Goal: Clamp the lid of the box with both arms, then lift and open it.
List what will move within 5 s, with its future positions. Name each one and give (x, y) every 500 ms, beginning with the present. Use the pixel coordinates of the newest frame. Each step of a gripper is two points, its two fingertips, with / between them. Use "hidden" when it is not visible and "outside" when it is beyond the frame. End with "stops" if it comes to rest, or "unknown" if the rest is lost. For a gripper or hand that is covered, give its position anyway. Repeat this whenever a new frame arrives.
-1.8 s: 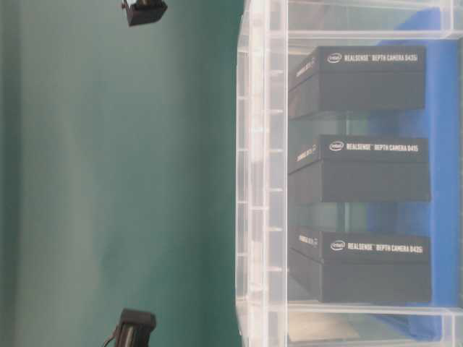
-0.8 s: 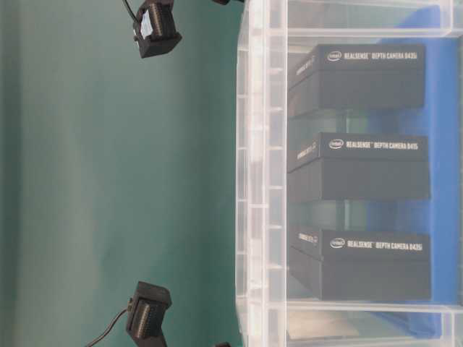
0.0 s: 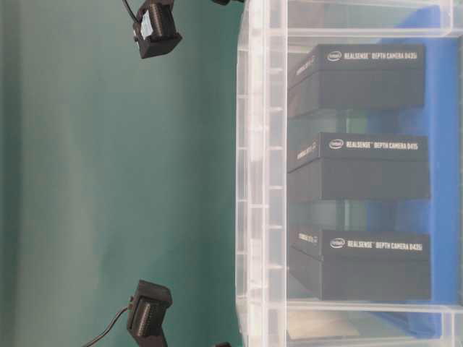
clear plastic lid: (253, 173) (253, 173) (253, 173) (252, 173) (250, 173) (236, 172) (219, 173) (216, 173) (227, 174) (240, 175) (265, 175)
right gripper: outside (293, 1)/(293, 0) (291, 2)/(291, 0) (283, 4)/(283, 1) (276, 4)/(276, 1) (261, 3)/(261, 0) (248, 3)/(248, 0) (236, 1)/(236, 0) outside outside outside

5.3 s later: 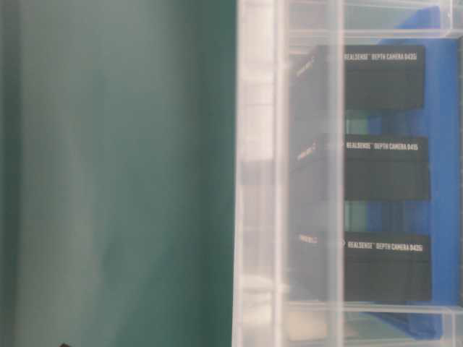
clear plastic lid: (289, 175) (340, 174) (391, 173) (411, 173) (418, 173) (460, 173) stops

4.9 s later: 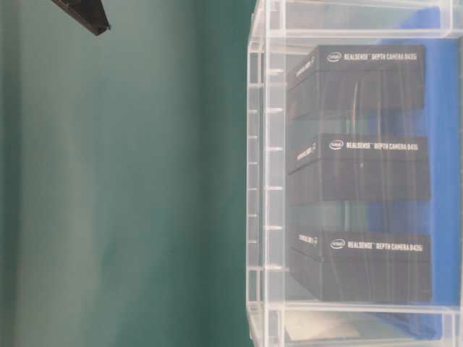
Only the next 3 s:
right gripper: (98, 35)/(108, 27) (113, 35)/(123, 29) (155, 26)/(164, 20) (205, 17)/(214, 10) (209, 16)/(217, 9) (206, 18)/(216, 11) (204, 20)/(213, 13)

